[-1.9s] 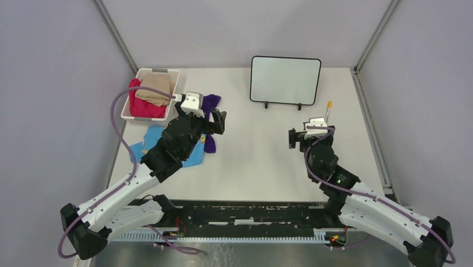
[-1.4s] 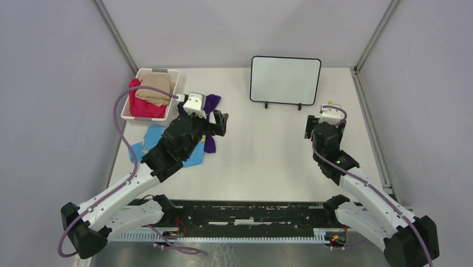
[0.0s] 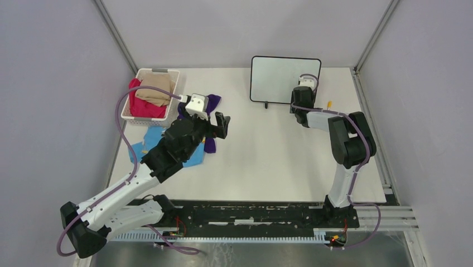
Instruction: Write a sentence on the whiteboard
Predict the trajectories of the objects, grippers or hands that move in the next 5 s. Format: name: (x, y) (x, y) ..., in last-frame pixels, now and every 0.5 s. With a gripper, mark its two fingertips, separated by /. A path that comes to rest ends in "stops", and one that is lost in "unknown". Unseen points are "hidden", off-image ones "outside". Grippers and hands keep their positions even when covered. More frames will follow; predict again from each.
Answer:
black-framed whiteboard: (285, 80) (285, 80) (285, 80) (287, 93) (278, 119) (269, 125) (263, 129) stops
robot's left gripper: (206, 111)/(228, 116) (207, 112)/(229, 117) (208, 112)/(230, 117) (208, 112)/(230, 118) (207, 112)/(229, 117) (208, 112)/(229, 118) (207, 112)/(229, 118) (207, 112)/(229, 117) (199, 106)/(222, 110) (193, 103)/(217, 105) (191, 106)/(215, 108)
robot's right gripper: (297, 106)/(307, 107) (298, 106)/(304, 107) (299, 107)/(301, 107) (300, 121)/(302, 121) (293, 146)/(295, 146) (284, 153)/(286, 153) (279, 156)/(282, 155) (275, 159)/(287, 158) (289, 135)/(305, 135) (328, 112)/(342, 119) (327, 111)/(339, 116)

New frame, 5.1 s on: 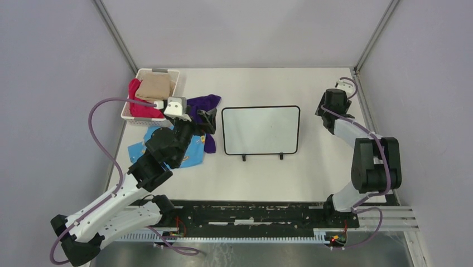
white marker: hidden (327, 114) (327, 114) (327, 116) (325, 130) (323, 146) (322, 148) (322, 147) (327, 134) (300, 118) (263, 131)
yellow marker cap: hidden hidden hidden hidden hidden hidden hidden hidden (330, 118) (300, 102) (259, 118)
robot's left gripper: (191, 105)/(215, 108) (197, 106)/(220, 110) (198, 106)/(221, 111) (199, 107)/(222, 111) (201, 107)/(224, 113) (205, 109)/(227, 116) (206, 110)/(228, 117) (206, 110)/(228, 117) (199, 109)/(223, 114) (198, 108)/(222, 113) (223, 110)/(241, 119)
robot's right gripper: (324, 110)/(336, 114) (316, 106)/(329, 110) (324, 113)/(334, 116) (326, 114)/(329, 115) (326, 132)/(327, 132) (321, 148)/(322, 148) (319, 145)/(323, 147) (321, 142)/(322, 142) (329, 129)/(329, 129) (301, 112)/(301, 112) (260, 128)/(260, 128)

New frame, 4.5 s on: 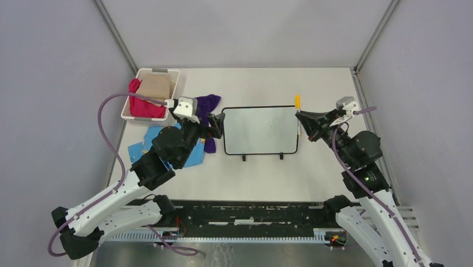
white marker: (299, 117) (260, 132) (245, 145) (246, 146) (246, 146) (245, 147) (244, 148) (246, 150) (254, 152) (270, 149) (287, 145)
yellow marker cap: (298, 101) (257, 119) (240, 134) (243, 134) (244, 134) (242, 133) (241, 132) (242, 134) (246, 136) (237, 131) (227, 126)
robot's left gripper: (200, 108)/(223, 113) (225, 111)/(242, 120) (225, 113)/(238, 125) (230, 118)/(240, 134) (247, 128)/(252, 138) (248, 133)/(248, 133) (246, 134)/(246, 134) (246, 134)/(246, 134) (252, 136)/(252, 136) (252, 130)/(252, 130) (236, 108)/(236, 108)
robot's right gripper: (298, 112)/(298, 112) (259, 129)/(259, 129) (243, 142)/(243, 142) (245, 143)/(245, 143) (245, 144)/(245, 144) (244, 143)/(244, 143) (239, 151)/(241, 141) (239, 148)/(239, 148) (247, 151)/(247, 151) (250, 152)/(250, 152) (266, 145)/(266, 145)

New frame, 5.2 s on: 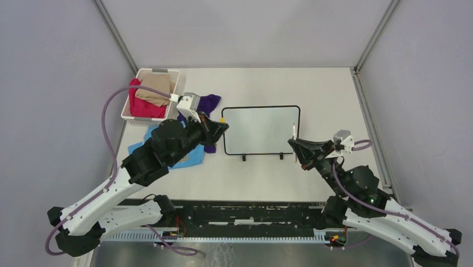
white marker: (295, 144) (298, 149) (297, 150) (296, 150) (295, 149) (295, 149) (289, 148) (268, 155) (259, 149) (252, 142) (244, 135)
yellow marker cap: (222, 123) hidden hidden hidden hidden hidden (219, 172) stops
robot's left gripper: (226, 124)/(226, 124) (217, 158)/(217, 158) (219, 167)/(219, 167) (219, 169)/(219, 169) (217, 171)/(219, 171) (213, 169)/(222, 170) (216, 138)/(231, 139) (246, 138)/(253, 148) (254, 142)/(257, 151) (256, 147)/(256, 147) (237, 125)/(237, 125)
robot's right gripper: (289, 139)/(289, 139) (293, 145)/(293, 145) (292, 145)/(292, 145) (292, 146)/(292, 146) (291, 146)/(291, 146) (291, 146)/(291, 146) (285, 145)/(285, 145) (260, 153)/(260, 153) (252, 155)/(252, 155) (251, 154)/(251, 154) (262, 152)/(267, 136)

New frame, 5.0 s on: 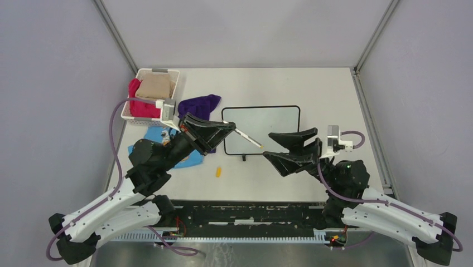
white marker: (243, 134) (244, 123) (245, 114) (244, 114) (244, 115) (247, 121) (249, 127) stops
robot's left gripper: (236, 123)/(236, 123) (234, 106)/(234, 106) (230, 103)/(230, 103) (228, 103)/(228, 103) (233, 108)/(231, 110) (239, 114)/(236, 121) (240, 121)/(238, 125) (239, 123)/(239, 123) stops
robot's right gripper: (263, 152)/(267, 135) (253, 137)/(255, 121) (249, 119)/(251, 108) (244, 115)/(245, 111) (249, 116)/(249, 114) (250, 127)/(251, 125) (253, 128)/(253, 126) (253, 129)/(254, 127) (248, 132)/(249, 120) (247, 126)/(248, 119) (246, 125)/(247, 119)

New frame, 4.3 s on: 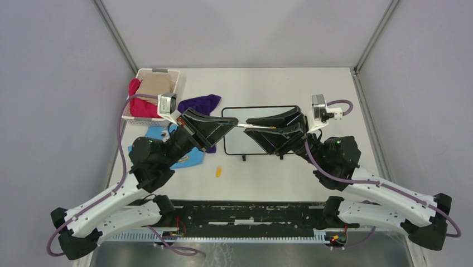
white marker: (249, 126) (249, 127) (249, 127) (249, 126) (249, 126) (249, 127) (263, 124) (283, 123) (288, 128) (283, 134) (279, 142)
robot's left gripper: (237, 119)/(237, 119) (237, 119)/(237, 119) (237, 119)/(237, 119) (236, 119)/(236, 119) (236, 119)/(236, 119) (236, 120)/(236, 120) (234, 118)/(235, 124) (200, 121)/(214, 125) (195, 120)/(215, 123) (202, 124)/(223, 129) (210, 146)/(229, 151)
robot's right gripper: (246, 129)/(247, 121) (248, 124)/(248, 118) (244, 125)/(245, 121) (243, 124)/(243, 122) (241, 126)/(241, 123) (241, 125)/(241, 123) (251, 122)/(252, 120) (279, 113)/(281, 112) (281, 119)/(283, 118) (276, 131)/(277, 130) (274, 140)/(276, 140)

